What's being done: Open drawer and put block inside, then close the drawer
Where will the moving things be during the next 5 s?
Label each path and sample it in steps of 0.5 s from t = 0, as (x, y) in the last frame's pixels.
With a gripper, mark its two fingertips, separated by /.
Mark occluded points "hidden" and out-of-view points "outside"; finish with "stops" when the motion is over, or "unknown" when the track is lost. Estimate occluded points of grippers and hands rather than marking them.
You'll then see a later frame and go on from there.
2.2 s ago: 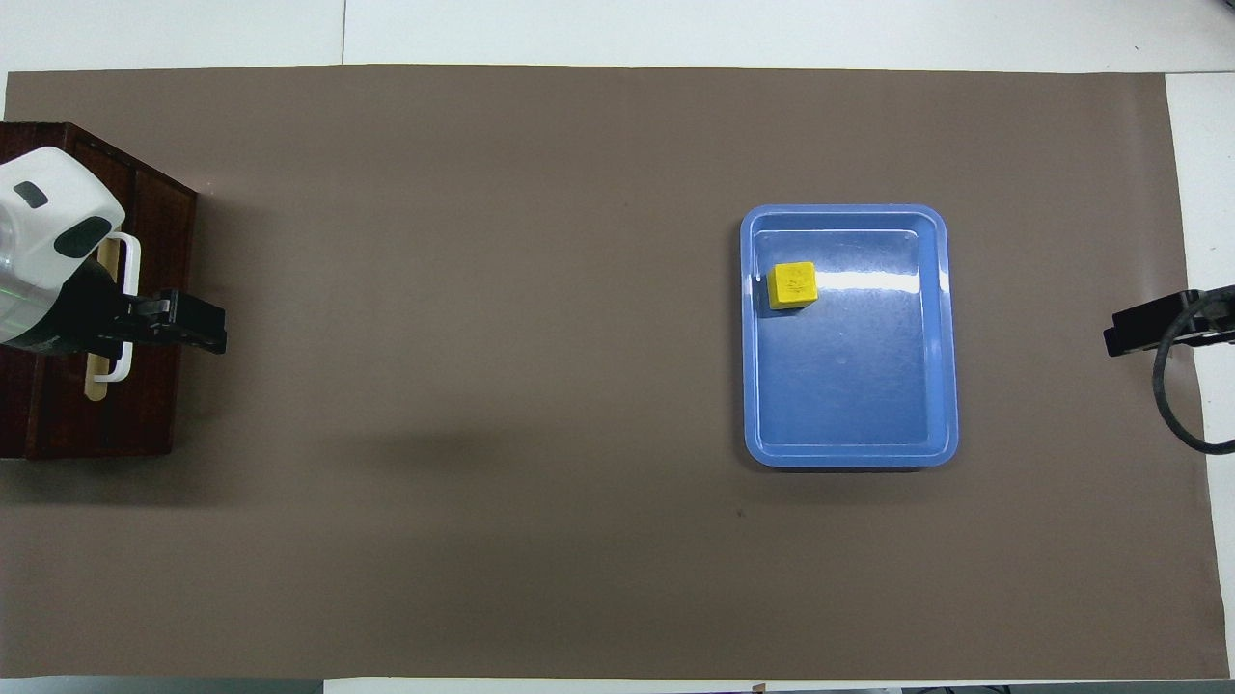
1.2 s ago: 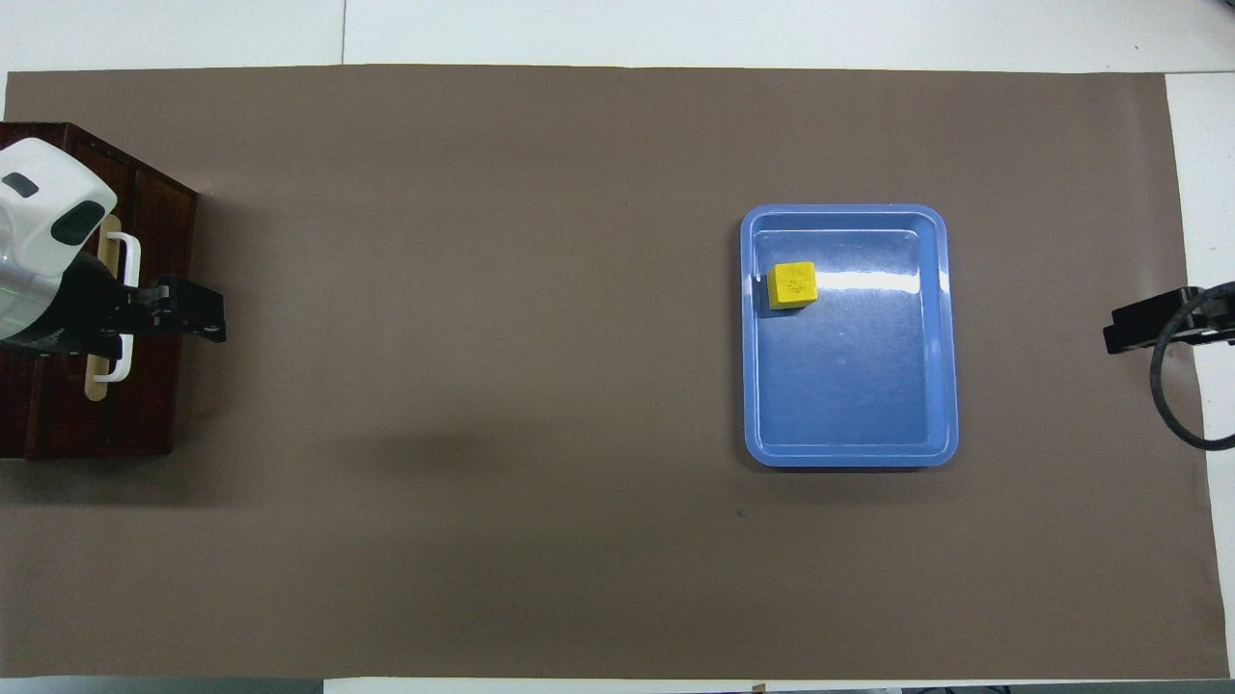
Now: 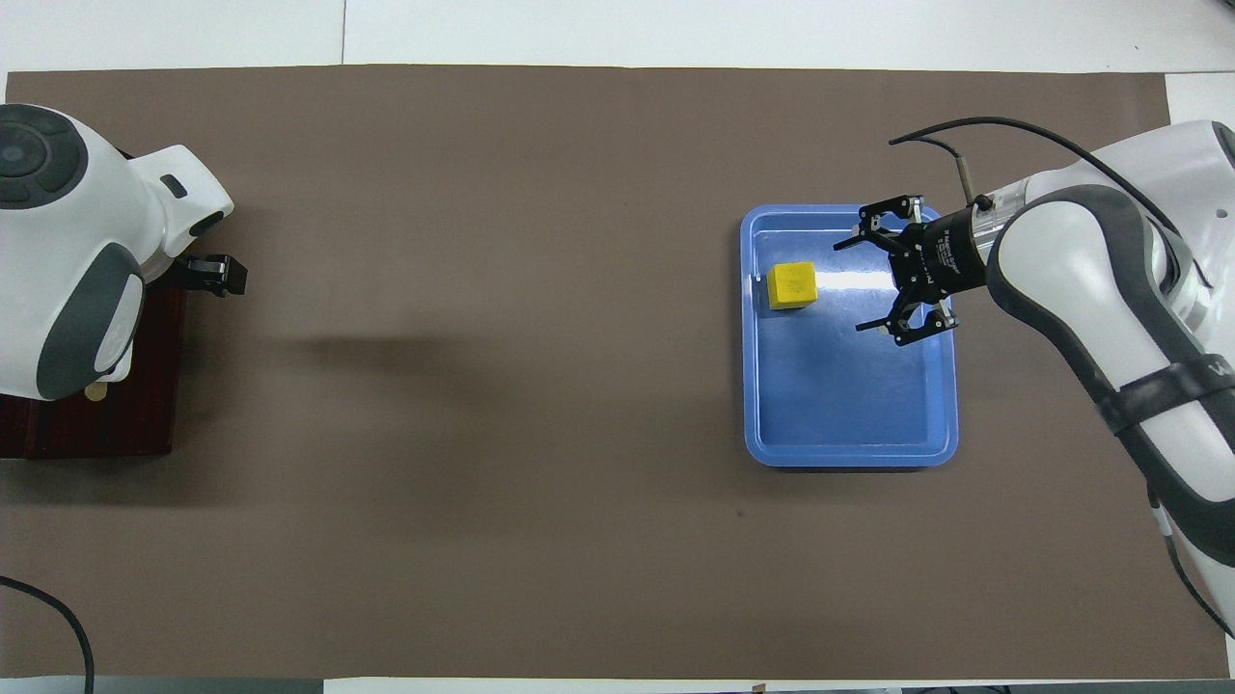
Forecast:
yellow block: (793, 285) (793, 285) (793, 285) (793, 285) (793, 285) (793, 285) (796, 280) (804, 263) (811, 252) (807, 254) (768, 246)
wooden drawer with white handle: (27, 301) (27, 301) (27, 301) (29, 301) (43, 301) (102, 301) (118, 301) (128, 301) stops
robot's left gripper: (217, 285)/(123, 274) (189, 283)/(95, 271) (197, 291)/(107, 276) (211, 292)/(124, 277) (235, 290)/(151, 271) (292, 293)/(213, 266) (305, 299)/(227, 271) (318, 301)/(241, 272) (315, 299)/(236, 270) (298, 248)/(203, 240) (296, 185)/(224, 248)
robot's right gripper: (858, 322)/(837, 250) (835, 297)/(824, 227) (819, 304)/(808, 237) (805, 304)/(794, 238) (803, 313)/(790, 248) (803, 315)/(790, 250) (797, 311)/(787, 261) (797, 291)/(790, 253) (819, 263)/(805, 220) (821, 278)/(804, 229) (770, 272)/(757, 220)

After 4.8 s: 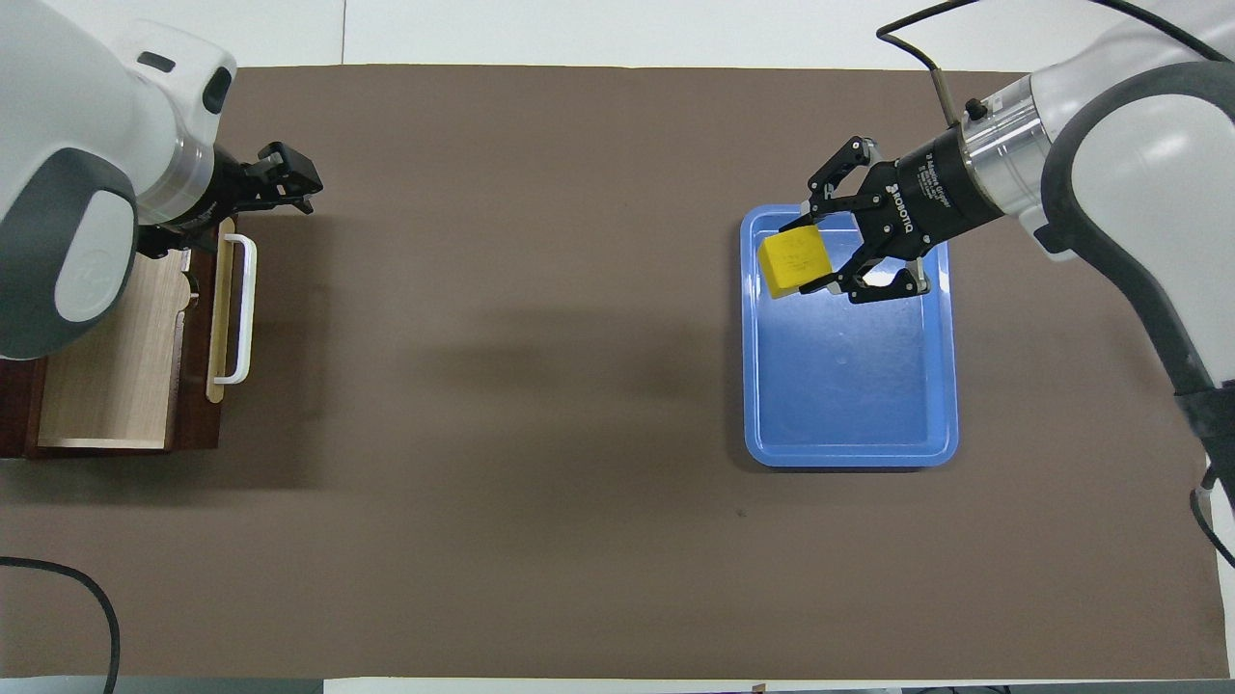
yellow block: (795, 260) (724, 224) (587, 232) (539, 252) (536, 262) (535, 260) (535, 260) (535, 260) (536, 261) (539, 263) (516, 255)
robot's left gripper: (298, 198)/(212, 241) (321, 182)/(283, 268) (409, 201)/(401, 291) (460, 202)/(461, 291) (479, 197)/(482, 287) (504, 211)/(507, 301) (509, 227)/(512, 295) (509, 237)/(512, 289) (511, 237)/(514, 290) (512, 236)/(516, 289) (495, 228)/(498, 281)
robot's right gripper: (798, 286)/(780, 236) (709, 248)/(703, 194) (569, 259)/(568, 203) (545, 283)/(545, 228) (538, 290)/(538, 237) (537, 290)/(538, 237) (536, 290)/(537, 237) (537, 289)/(537, 236) (537, 294)/(538, 231) (548, 298)/(551, 206) (769, 232)/(766, 138)

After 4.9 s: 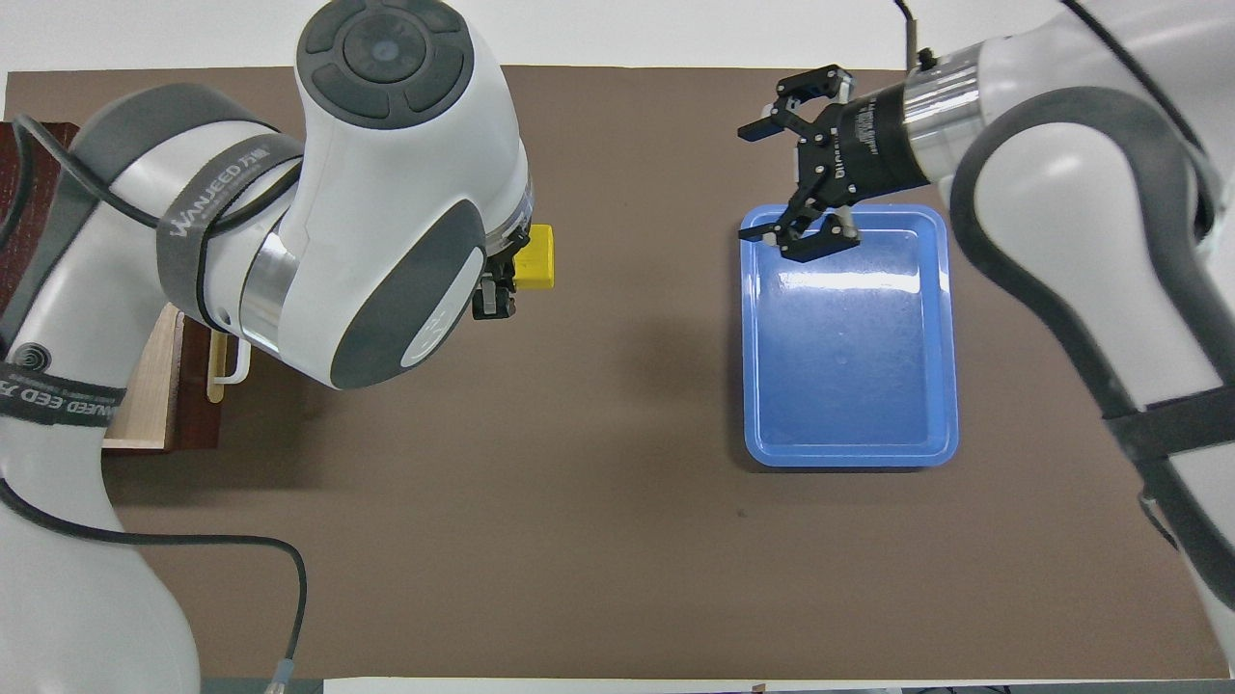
yellow block: (525, 256) (440, 246) (235, 215) (129, 229) (124, 258) (144, 283) (151, 290) (151, 293) (151, 293) (148, 293) (121, 293)
robot's left gripper: (499, 230)/(502, 283) (416, 217)/(411, 268) (137, 175)/(131, 230) (69, 213)/(63, 263) (103, 236)/(96, 284) (128, 262)/(123, 307) (135, 266)/(133, 311) (103, 231)/(100, 314) (229, 230)/(219, 314) (236, 254)/(229, 332) (192, 250)/(183, 328)
robot's right gripper: (743, 232)/(743, 139) (897, 265)/(852, 180) (1042, 285)/(956, 237) (1169, 291)/(1061, 287) (1176, 355)/(1064, 358) (1208, 342)/(1099, 345) (1226, 347)/(1116, 348) (1230, 347)/(1120, 347) (1229, 334)/(1118, 335) stops

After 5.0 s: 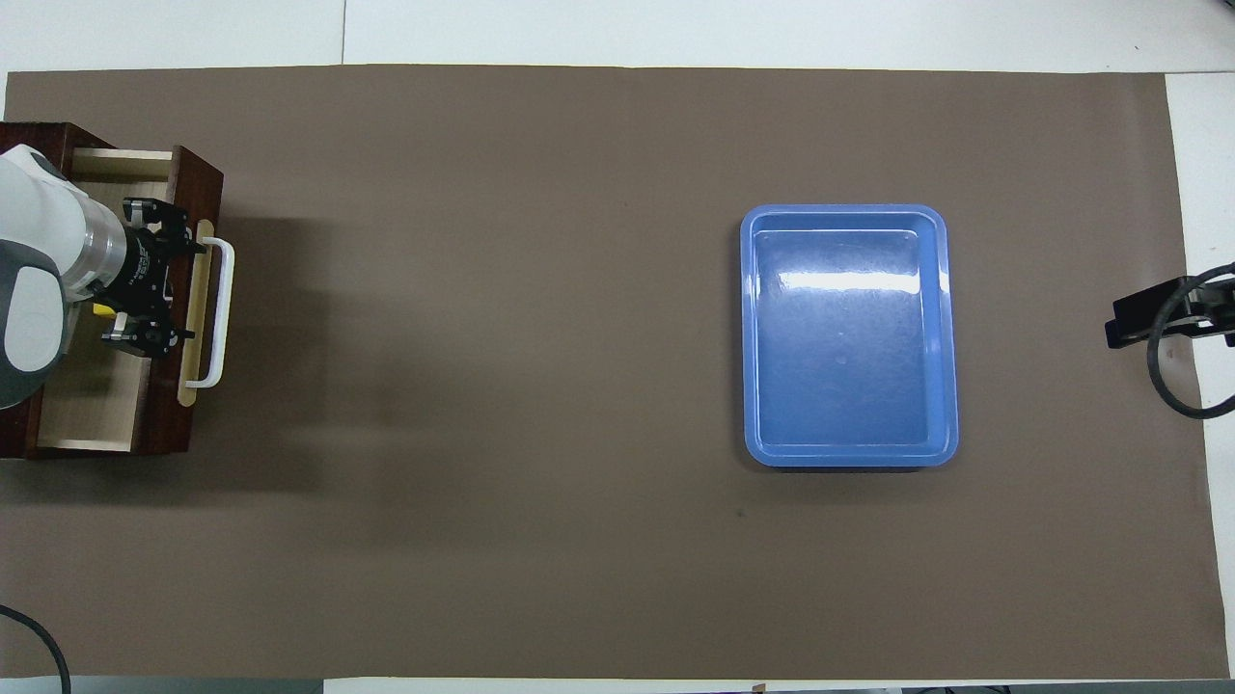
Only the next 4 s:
wooden drawer with white handle: (112, 301) (52, 301) (27, 301) stops
robot's left gripper: (190, 250)/(181, 328) (115, 243)/(108, 323) (80, 248)/(73, 328) (82, 242)/(71, 323) (122, 215)/(83, 297) (142, 265)/(49, 306) (195, 272)/(99, 297) (192, 299)/(94, 314) (193, 310)/(94, 322)

